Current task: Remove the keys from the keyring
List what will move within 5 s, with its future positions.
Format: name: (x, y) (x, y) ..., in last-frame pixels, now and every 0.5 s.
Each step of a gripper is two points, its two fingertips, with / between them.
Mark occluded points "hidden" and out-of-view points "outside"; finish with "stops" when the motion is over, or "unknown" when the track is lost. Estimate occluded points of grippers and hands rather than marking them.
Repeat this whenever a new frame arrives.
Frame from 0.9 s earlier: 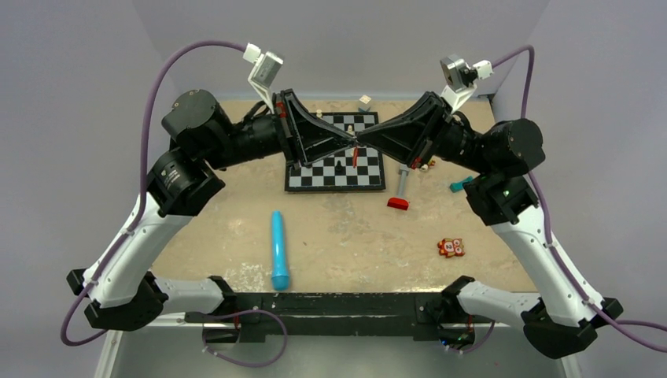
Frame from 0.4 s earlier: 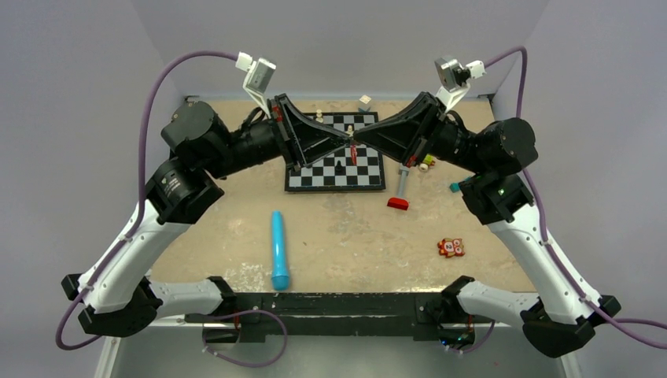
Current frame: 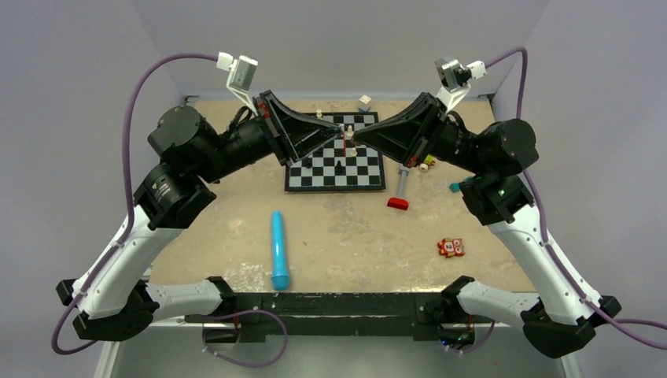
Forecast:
red key tag: (345, 147) (340, 145) (329, 164) (325, 200) (325, 225) (322, 232) stops
small silver key: (352, 140) (355, 144) (360, 159) (370, 174) (373, 180) (374, 183) (373, 184) (367, 193) (363, 210) (363, 224) (362, 230)
robot's left gripper: (340, 127)/(340, 127) (337, 128)/(337, 128) (325, 145)/(325, 145) (325, 194)/(325, 194) (323, 217)/(324, 217) (302, 221)/(328, 224) (288, 200)/(318, 201) (266, 198)/(297, 198) (258, 201)/(289, 201) (245, 207)/(277, 207) (243, 209)/(275, 209)
robot's right gripper: (356, 133)/(356, 133) (359, 138)/(359, 138) (362, 149)/(362, 149) (374, 167)/(374, 167) (377, 172)/(377, 172) (377, 175)/(377, 175) (376, 175)/(376, 175) (366, 187)/(366, 187) (362, 207)/(362, 207) (363, 222)/(363, 222) (361, 227)/(361, 227)

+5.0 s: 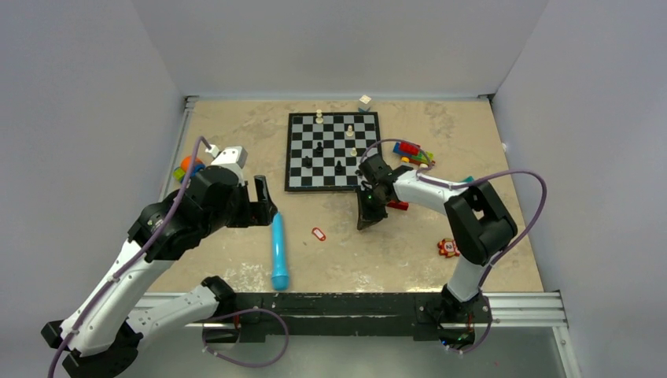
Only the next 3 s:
robot's left gripper: (243, 209)/(275, 209) (244, 209)/(276, 209) (246, 207)/(278, 208) (253, 203)/(285, 203) (247, 197)/(280, 196) (248, 190)/(281, 191) (255, 186)/(288, 187)
robot's right gripper: (360, 228)/(360, 228) (359, 230)/(365, 229) (361, 210)/(368, 209) (364, 188)/(385, 180) (380, 185)/(403, 174) (399, 180)/(422, 175) (410, 179)/(434, 176)

